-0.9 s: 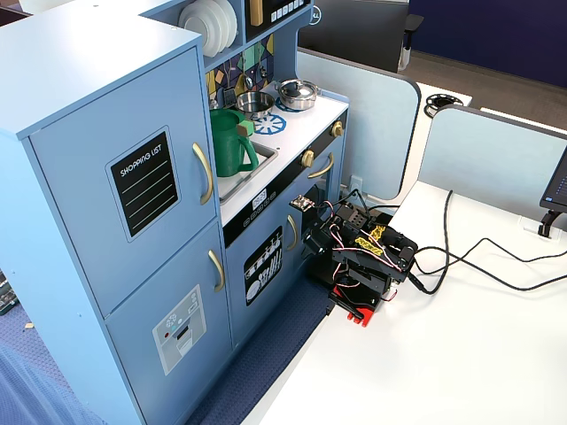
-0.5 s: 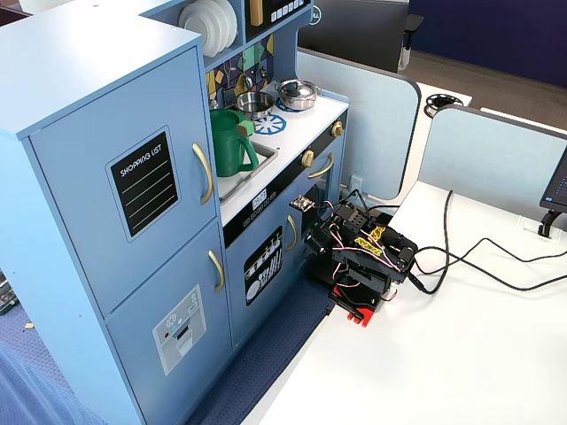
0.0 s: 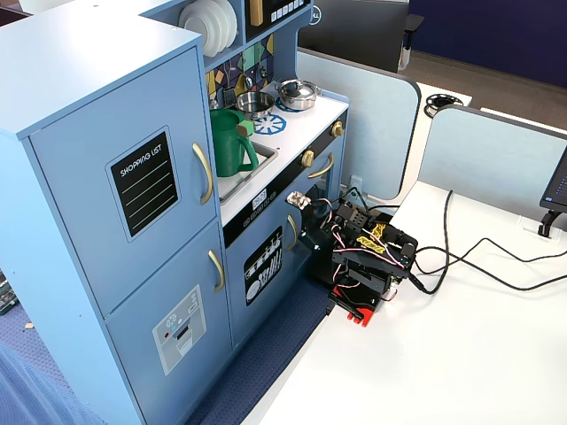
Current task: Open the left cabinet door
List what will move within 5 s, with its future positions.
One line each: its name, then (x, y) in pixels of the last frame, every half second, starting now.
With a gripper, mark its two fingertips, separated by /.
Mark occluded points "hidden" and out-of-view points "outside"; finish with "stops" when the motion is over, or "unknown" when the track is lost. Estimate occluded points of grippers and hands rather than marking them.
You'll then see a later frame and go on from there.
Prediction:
blue cabinet door with shopping list: (134, 175) (134, 175) (134, 175) (136, 176) (144, 181) (150, 185) (154, 187) (156, 191) (164, 202) (168, 209) (168, 209)
black robot gripper: (291, 251)/(290, 246) (255, 213)/(254, 209) (224, 197)/(227, 177) (213, 197)/(213, 175) (214, 207)/(210, 183) (239, 209)/(233, 184) (251, 197)/(249, 176) (247, 192)/(249, 176) (243, 225)/(242, 208) (242, 231)/(240, 217) (257, 221)/(256, 214)

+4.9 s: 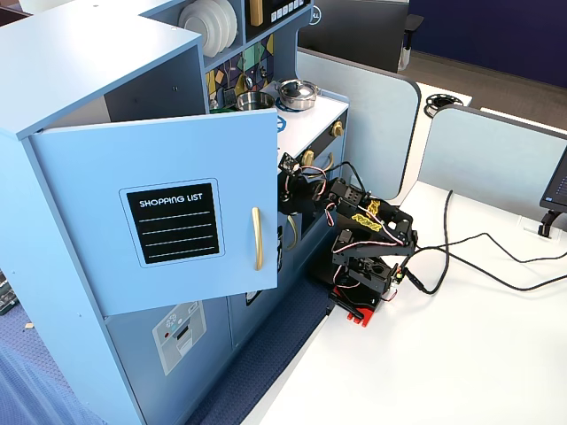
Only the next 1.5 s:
black robot gripper: (251, 215)/(250, 208) (284, 243)/(283, 238) (300, 256)/(299, 252) (302, 258)/(301, 253)

